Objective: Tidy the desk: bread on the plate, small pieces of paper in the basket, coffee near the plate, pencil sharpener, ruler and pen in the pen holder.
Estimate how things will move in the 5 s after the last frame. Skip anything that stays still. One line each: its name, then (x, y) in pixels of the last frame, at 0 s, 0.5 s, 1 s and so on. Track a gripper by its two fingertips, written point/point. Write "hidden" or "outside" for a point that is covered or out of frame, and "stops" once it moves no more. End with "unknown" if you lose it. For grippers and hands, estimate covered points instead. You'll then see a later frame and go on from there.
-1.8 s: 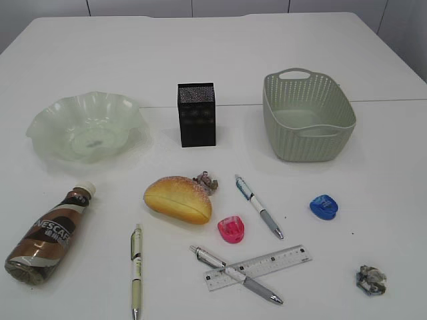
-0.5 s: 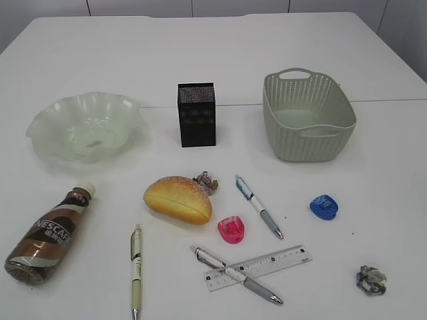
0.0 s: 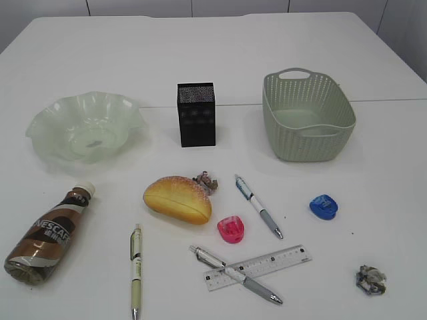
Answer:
golden bread roll: (178, 200) (178, 200) (178, 200) (178, 200) (178, 200) (178, 200) (179, 202) (178, 201) (173, 180) (174, 136) (142, 133)
robot's left gripper: outside outside outside (69, 106)/(88, 121) (150, 131)/(157, 155) (169, 167)/(173, 195) (170, 177)/(174, 204) (173, 188)/(175, 202) (169, 174)/(173, 179) (164, 128)/(170, 132) (86, 111)/(94, 113)

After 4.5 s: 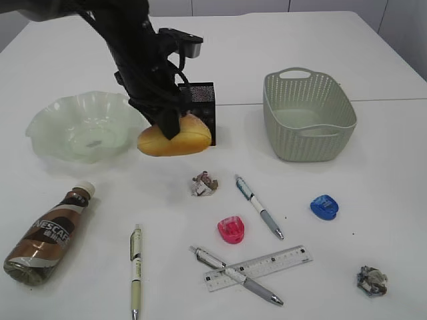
golden bread roll: (175, 136) (143, 133) (112, 131) (80, 128) stops
robot's left gripper: (165, 129)/(171, 133) (89, 111)/(97, 113) (55, 110)/(68, 111) (56, 117)/(90, 119) (38, 80)/(71, 82) outside/(8, 84) outside outside stops
robot's right gripper: outside outside outside outside outside outside (402, 265)/outside (359, 277)/(391, 274) (355, 277)/(386, 271) (353, 288)/(384, 282) (366, 283)/(374, 281)

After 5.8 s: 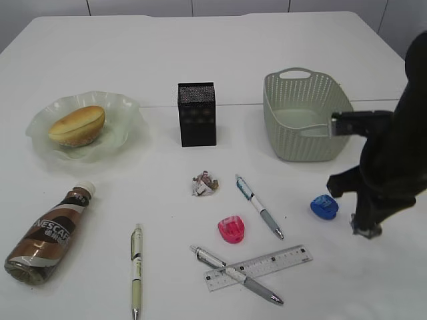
grey crumpled paper ball: (366, 226) (326, 97) (301, 94) (300, 132) stops
robot's right gripper: (365, 228)/(365, 228) (323, 94)/(323, 94) (297, 93)/(298, 93) (288, 109)/(312, 104) (277, 107)/(302, 105) (244, 113)/(269, 111) (192, 154)/(218, 145) (194, 176)/(219, 167) (194, 188)/(219, 179) (191, 183)/(215, 175) (190, 185)/(214, 176)

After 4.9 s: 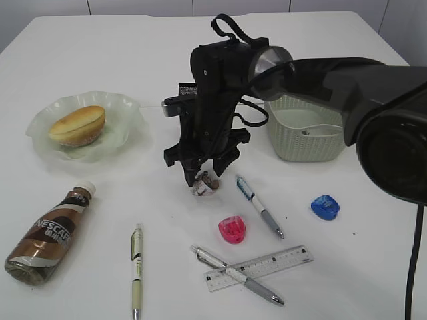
brown and white crumpled paper ball: (205, 184) (205, 184) (208, 188) (205, 159) (241, 110) (310, 77) (301, 112) hidden hidden hidden hidden
robot's left gripper: outside outside outside outside outside outside outside outside outside outside outside/(19, 165)
robot's right gripper: (190, 182)/(214, 173) (190, 187)/(214, 178) (199, 189)/(209, 185) (198, 170)/(199, 169) (217, 106)/(218, 106) (305, 78)/(306, 78) (299, 92)/(312, 91) (294, 99)/(322, 96) (311, 51)/(342, 49) (361, 15)/(401, 17) outside

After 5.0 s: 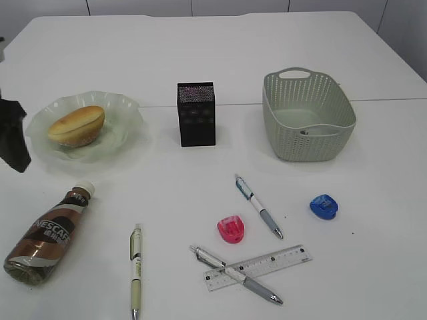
Nescafe coffee bottle: (48, 237) (48, 237) (48, 237) (48, 237) (41, 249) (21, 205) (22, 144) (45, 141) (62, 156) (65, 160) (67, 162)
robot's left gripper: outside/(19, 165) (39, 189)/(75, 196) (50, 214)/(83, 222) (53, 224)/(82, 232) (56, 231)/(73, 235) (29, 206)/(48, 208) (12, 113)/(31, 113) (46, 140)/(63, 140) (62, 145)/(79, 145) (64, 147)/(81, 147) (59, 138)/(86, 139)

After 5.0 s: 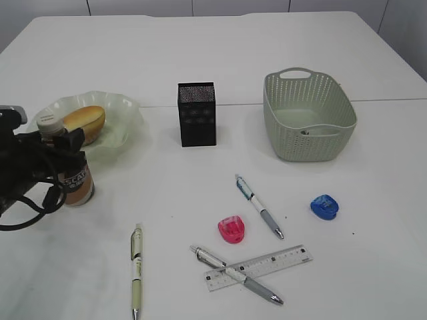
robot's left gripper: (58, 135)/(85, 135) (34, 99)/(64, 100) outside/(17, 117) outside outside outside outside outside outside outside outside
robot's right gripper: outside outside outside (421, 139)/outside (353, 185)/(389, 178) (316, 188)/(343, 179) (312, 208)/(336, 197) (312, 203)/(336, 191) (313, 207)/(335, 197) (313, 215)/(334, 204) (313, 215)/(334, 205)

